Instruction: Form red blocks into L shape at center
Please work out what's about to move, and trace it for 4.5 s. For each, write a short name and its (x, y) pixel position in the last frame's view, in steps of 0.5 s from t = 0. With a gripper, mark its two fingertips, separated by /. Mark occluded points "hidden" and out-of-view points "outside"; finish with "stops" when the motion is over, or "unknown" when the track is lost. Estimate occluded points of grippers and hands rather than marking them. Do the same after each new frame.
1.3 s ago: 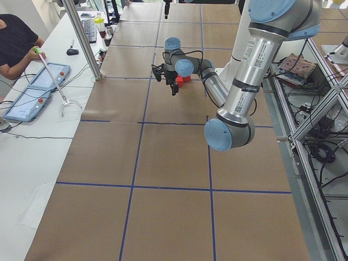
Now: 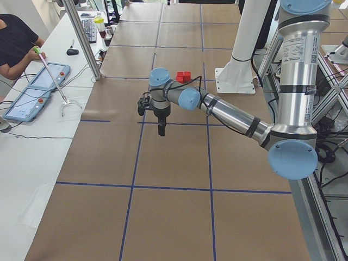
robot's left gripper: (163, 136)/(164, 122) (165, 153)/(167, 137) (167, 178)/(170, 160) (169, 181)/(171, 162) (167, 179)/(170, 160) (168, 180)/(170, 161) (168, 180)/(170, 161) (169, 181)/(171, 162) (170, 182)/(172, 163) (172, 186)/(174, 167)
robot's right gripper: (171, 7)/(172, 3) (172, 7)/(173, 3) (173, 7)/(174, 3) (175, 7)/(175, 4) (175, 7)/(176, 4) (175, 7)/(176, 4) (177, 8)/(178, 4) stops

